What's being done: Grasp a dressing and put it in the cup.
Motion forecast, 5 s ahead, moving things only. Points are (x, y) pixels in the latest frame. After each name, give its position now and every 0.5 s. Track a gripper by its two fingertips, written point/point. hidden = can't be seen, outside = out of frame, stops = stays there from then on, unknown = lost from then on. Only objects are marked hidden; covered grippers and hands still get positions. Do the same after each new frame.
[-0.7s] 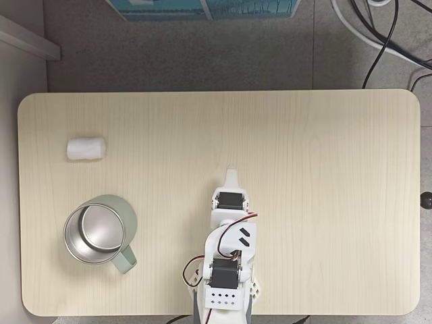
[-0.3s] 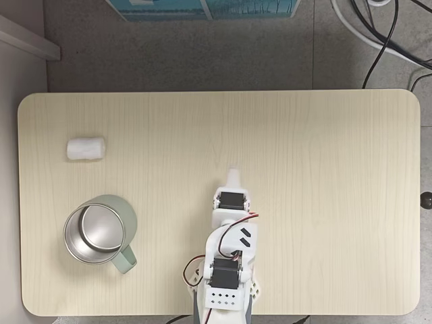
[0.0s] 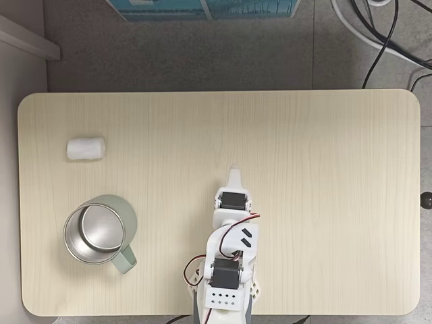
white gauze dressing roll: (86, 148) (86, 148) (86, 148) (86, 148) (86, 148) (86, 148) (86, 148) (85, 149) (82, 155) (76, 166) (69, 178)
white robot gripper: (235, 168)/(234, 164) (229, 168)/(229, 167) (214, 169)/(214, 171) (163, 166)/(165, 170) (117, 143)/(120, 152) (92, 133)/(99, 157) (79, 127)/(86, 161) (83, 133)/(86, 160) (82, 146)/(84, 164) (75, 159)/(79, 176) (68, 172)/(74, 188)

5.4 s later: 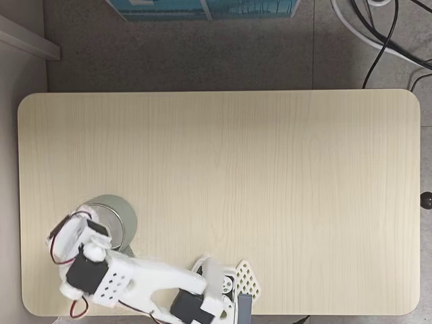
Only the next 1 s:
white gauze dressing roll: (81, 220) (99, 229) (99, 224)
white robot gripper: (78, 213)/(87, 227) (94, 222)/(103, 236) (82, 219)/(101, 240)

